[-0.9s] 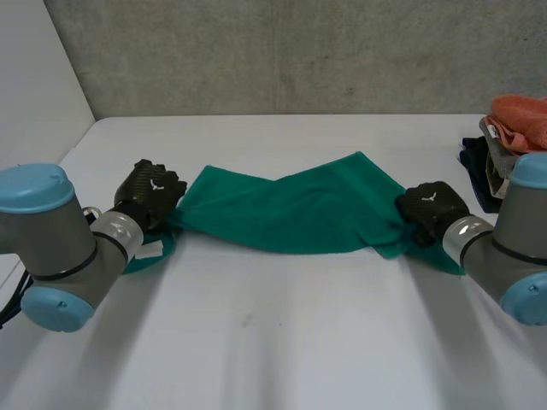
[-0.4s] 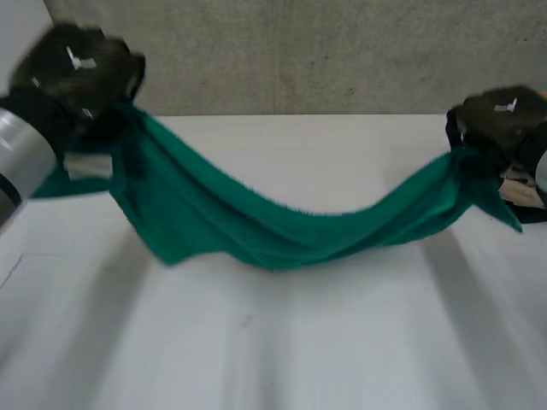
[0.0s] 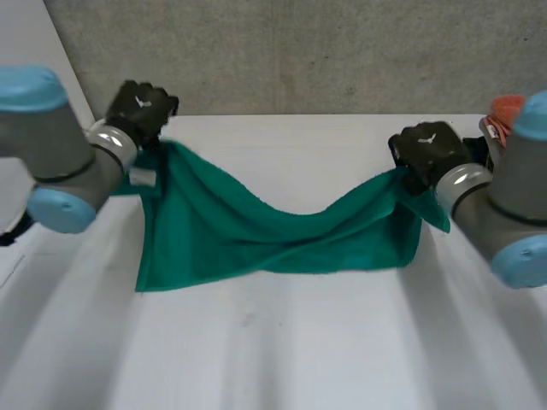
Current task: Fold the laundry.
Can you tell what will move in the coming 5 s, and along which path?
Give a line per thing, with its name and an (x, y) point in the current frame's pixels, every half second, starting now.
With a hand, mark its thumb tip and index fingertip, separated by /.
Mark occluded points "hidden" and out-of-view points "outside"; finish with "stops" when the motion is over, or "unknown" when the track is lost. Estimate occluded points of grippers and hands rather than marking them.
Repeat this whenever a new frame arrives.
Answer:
green towel: (269, 231) (275, 232) (272, 229) (282, 210) (291, 188) (293, 151) (305, 141) (306, 199) (302, 200) (297, 201) (295, 203)
left gloved robot hand: (155, 149)/(171, 120) (147, 252)/(179, 190) (164, 258)/(184, 220) (128, 195)/(144, 170) (100, 121)/(116, 102) (120, 112)/(132, 98) (114, 141)/(127, 126) (115, 179)/(127, 164) (117, 183)/(130, 166) (117, 197)/(130, 181) (115, 218)/(129, 203)
right gloved robot hand: (413, 189)/(397, 165) (410, 226)/(394, 202) (406, 243)/(388, 218) (451, 209)/(429, 184) (483, 150)/(462, 126) (451, 124)/(436, 98) (436, 166)/(418, 124) (436, 249)/(415, 192) (432, 269)/(414, 228) (439, 251)/(423, 220) (457, 242)/(440, 218)

